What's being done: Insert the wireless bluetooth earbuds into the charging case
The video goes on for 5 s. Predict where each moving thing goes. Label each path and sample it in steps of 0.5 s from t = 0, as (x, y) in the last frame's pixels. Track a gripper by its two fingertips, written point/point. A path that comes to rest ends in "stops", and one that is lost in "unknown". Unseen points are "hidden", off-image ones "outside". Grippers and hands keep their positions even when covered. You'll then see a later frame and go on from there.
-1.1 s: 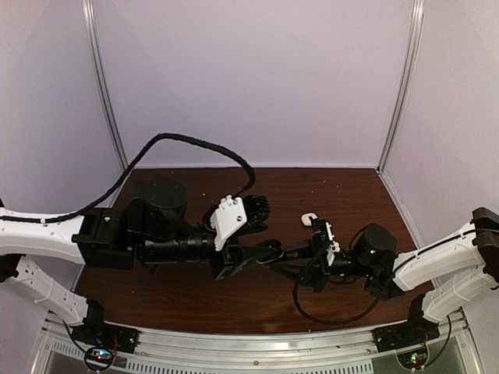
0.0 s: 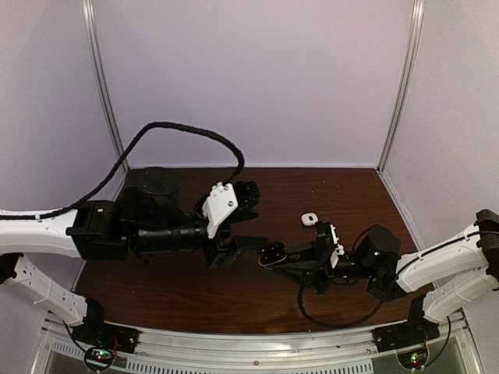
black earbud charging case: (272, 253) (274, 253) (274, 254) (274, 254) (274, 256) (274, 249) (277, 237) (284, 214) (284, 212) (278, 226) (276, 231)
left gripper: (268, 240)/(259, 214) (260, 243)/(253, 215) (267, 265)/(263, 235) (271, 274)/(268, 247) (271, 273)/(269, 247) (266, 257)/(257, 222) (260, 239)/(242, 203) (249, 218)/(224, 193) (239, 216)/(211, 196) (230, 214)/(202, 197) (225, 210)/(197, 196)
right gripper: (267, 267)/(276, 255) (269, 267)/(278, 254) (270, 267)/(278, 255) (271, 267)/(278, 255) (270, 267)/(278, 254) (269, 259)/(278, 247) (270, 245)/(281, 235) (279, 219)/(289, 212) (278, 216)/(288, 210) (272, 229)/(281, 222) (271, 226)/(282, 219)

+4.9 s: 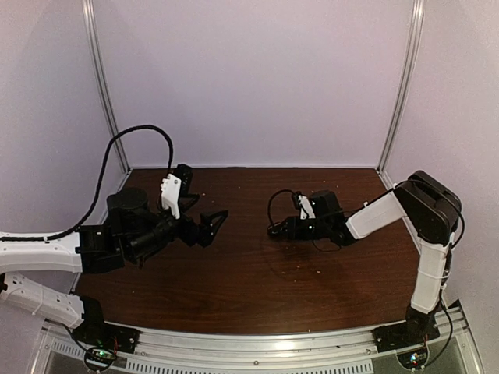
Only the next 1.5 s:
left gripper: (228, 212)/(200, 196) (215, 203)/(188, 194) (189, 188)/(174, 184) (183, 213)/(173, 206)
right gripper: (268, 232)/(278, 225) (279, 207)/(291, 200) (299, 189)/(312, 183) (313, 207)/(325, 202)

